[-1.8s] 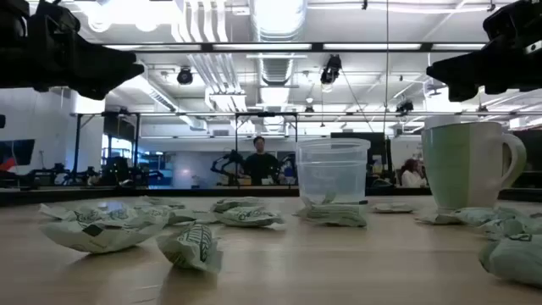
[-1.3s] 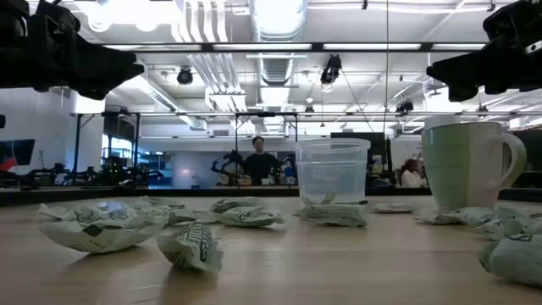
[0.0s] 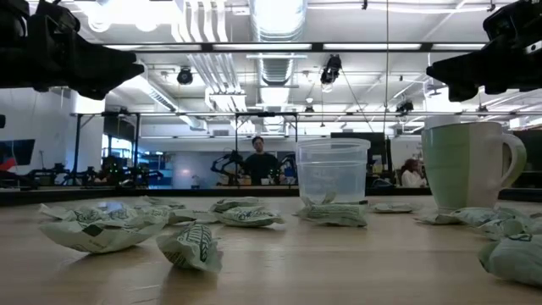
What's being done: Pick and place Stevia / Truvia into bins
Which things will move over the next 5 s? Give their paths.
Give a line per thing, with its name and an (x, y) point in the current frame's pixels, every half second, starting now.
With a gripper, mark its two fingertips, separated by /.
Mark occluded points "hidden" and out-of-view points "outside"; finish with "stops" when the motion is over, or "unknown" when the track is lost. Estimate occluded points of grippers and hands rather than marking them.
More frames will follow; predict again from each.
robot's left gripper: (141, 74)/(134, 67) (141, 74)/(134, 67) (141, 74)/(134, 67) (141, 74)/(134, 67) (141, 74)/(134, 67) (141, 74)/(134, 67) (141, 69)/(135, 61) (139, 45)/(133, 29) (150, 39)/(141, 24) (175, 104)/(167, 100) (154, 166)/(142, 165)
robot's right gripper: (431, 69)/(427, 72) (431, 69)/(427, 72) (431, 69)/(427, 72) (431, 69)/(427, 72) (431, 69)/(427, 72) (431, 69)/(427, 72) (431, 61)/(427, 63) (434, 27)/(429, 32) outside outside (419, 17)/(411, 21)

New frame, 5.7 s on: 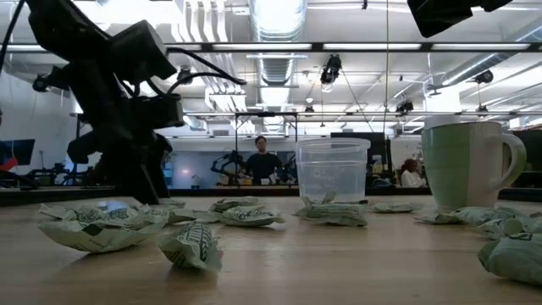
green sweetener packet: (165, 203) (168, 200) (244, 109) (321, 109) (325, 167) (327, 202) stops
robot's left gripper: (165, 202)/(156, 207) (162, 200)/(161, 200) (244, 111)/(244, 111) (315, 119)/(315, 120) (316, 122)/(317, 124) (291, 107)/(290, 111) (251, 108)/(244, 108) (249, 113)/(242, 113) stops
robot's right gripper: (431, 10)/(422, 16) (432, 16)/(423, 22) (427, 15)/(418, 21) (428, 34)/(419, 38) (428, 36)/(420, 41) (488, 23)/(472, 32) outside outside outside outside (487, 86)/(487, 86)

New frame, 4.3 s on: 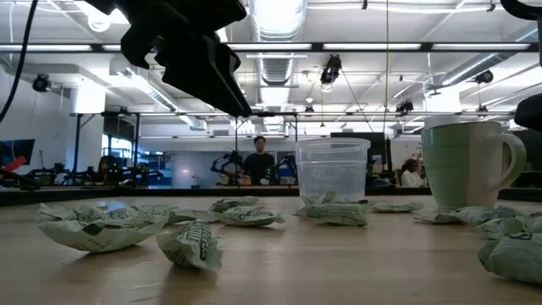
green sweetener packet: hidden (479, 91) (393, 88) (335, 119) (336, 153) (337, 172) (338, 191) (339, 199) stops
green sweetener packet: (237, 202) (237, 202) (237, 202) (237, 202) (237, 202) (237, 202) (237, 202) (234, 202) (244, 174) (271, 165) (304, 183)
robot's left gripper: (248, 113)/(242, 113) (248, 113)/(242, 113) (248, 113)/(241, 114) (245, 117)/(238, 117) (237, 129)/(229, 131) (218, 159)/(211, 166) (224, 188)/(219, 194) (220, 209)/(216, 213) (231, 185)/(231, 185) (292, 114)/(292, 114) (317, 127)/(317, 127)
robot's right gripper: outside outside (370, 56)/(370, 56) (342, 128)/(342, 128) (342, 136)/(340, 132) (344, 103)/(339, 98) (409, 19)/(398, 19) outside (467, 25)/(456, 26) (472, 39)/(461, 40) (473, 43)/(462, 43)

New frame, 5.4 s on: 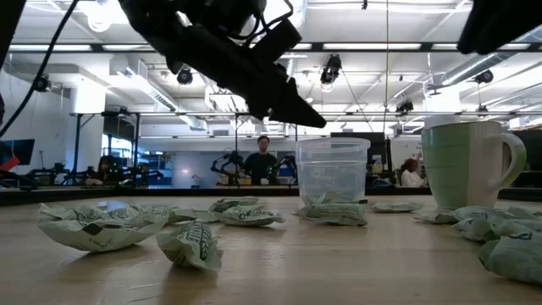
green sweetener packet: hidden hidden hidden hidden hidden hidden (335, 103) (335, 140) (335, 191) stops
robot's left gripper: (318, 120)/(321, 124) (283, 93)/(282, 94) (247, 97)/(241, 96) (246, 108)/(241, 108) (246, 108)/(241, 108) (238, 117)/(233, 117) (226, 130)/(219, 132) (218, 137)/(211, 138) (162, 165)/(156, 168) (153, 185)/(147, 187) (146, 205)/(139, 209)
robot's right gripper: (475, 54)/(465, 54) outside outside outside outside (453, 45)/(453, 45) (342, 106)/(342, 106) (339, 129)/(338, 126) (346, 127)/(341, 119) (370, 114)/(362, 106) (382, 103)/(374, 97)

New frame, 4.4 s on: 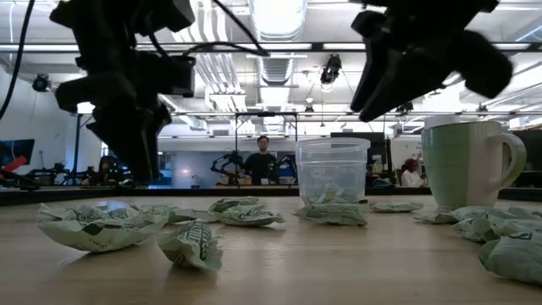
green sweetener packet: (155, 209) (156, 207) (157, 205) (188, 181) (280, 91) (324, 108) (330, 172) (330, 186) stops
robot's left gripper: (154, 179)/(148, 181) (148, 200)/(141, 203) (144, 211)/(139, 214) (182, 180)/(182, 181) (285, 91)/(285, 91) (320, 129)/(320, 129) (318, 122)/(320, 127) (313, 110)/(316, 117) (296, 98)/(296, 103) stops
robot's right gripper: (363, 117)/(356, 109) (382, 106)/(374, 100) (384, 94)/(376, 88) (424, 32)/(414, 33) outside outside outside outside outside outside outside

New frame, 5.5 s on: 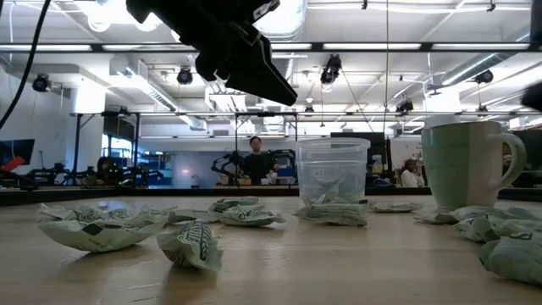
green sweetener packet: hidden (368, 63) (352, 115) (331, 180) stops
green sweetener packet: (234, 205) (234, 205) (234, 205) (234, 205) (234, 205) (234, 205) (232, 205) (245, 179) (275, 140) (317, 134) (330, 177)
robot's left gripper: (293, 97)/(292, 102) (236, 128)/(232, 132) (202, 144)/(191, 145) (219, 136)/(209, 135) (239, 164)/(231, 171) (236, 193)/(228, 201) (228, 202)/(225, 204) (227, 196)/(227, 196) (294, 106)/(294, 106) (307, 114)/(307, 114) (310, 117)/(312, 122)
robot's right gripper: outside (393, 55)/(393, 55) (347, 121)/(347, 121) (343, 128)/(343, 124) (371, 116)/(364, 110) (413, 89)/(401, 85) stops

